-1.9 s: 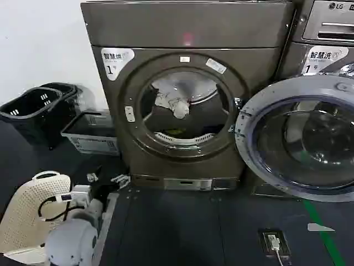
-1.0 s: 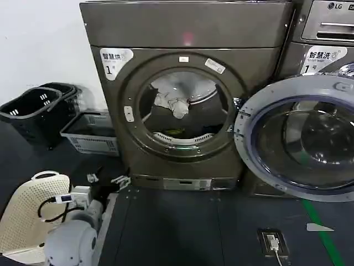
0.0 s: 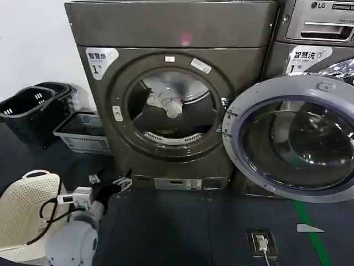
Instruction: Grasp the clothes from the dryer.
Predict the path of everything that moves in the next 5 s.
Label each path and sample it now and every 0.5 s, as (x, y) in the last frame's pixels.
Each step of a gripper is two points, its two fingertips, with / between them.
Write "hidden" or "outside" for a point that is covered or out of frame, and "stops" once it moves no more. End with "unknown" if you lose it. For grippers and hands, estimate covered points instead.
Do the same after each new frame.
yellow cloth: (165, 132) (160, 132) (157, 132) (154, 132) (153, 133) (153, 135) (152, 139) (150, 143) (148, 148) (147, 155) (146, 163)
robot's left gripper: (105, 168)/(126, 169) (105, 168)/(127, 169) (105, 168)/(127, 169) (107, 169)/(128, 170) (110, 169)/(131, 170) stops

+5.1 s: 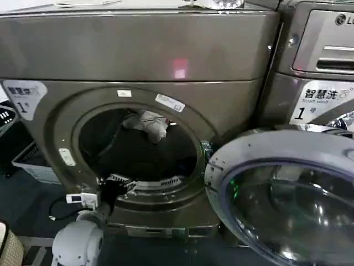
yellow cloth: (145, 165) (143, 173) (142, 183) stops
robot's left gripper: (112, 169)/(133, 171) (112, 169)/(132, 171) (113, 167)/(133, 169) (121, 161)/(140, 163) (125, 159)/(141, 169) (148, 156)/(153, 174) (155, 167)/(153, 186) (155, 174)/(151, 192) (154, 180)/(149, 198) (151, 185)/(147, 203) (148, 197)/(148, 197)

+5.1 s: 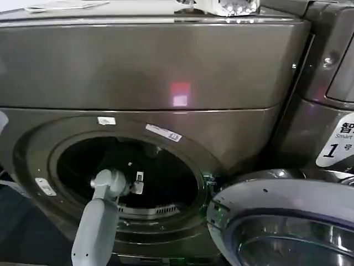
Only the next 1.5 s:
yellow cloth: (142, 182) (144, 175) (147, 165) (148, 160)
robot's left gripper: (148, 197)/(148, 197) (151, 186)/(151, 186) (155, 146)/(155, 146) (144, 125)/(144, 125)

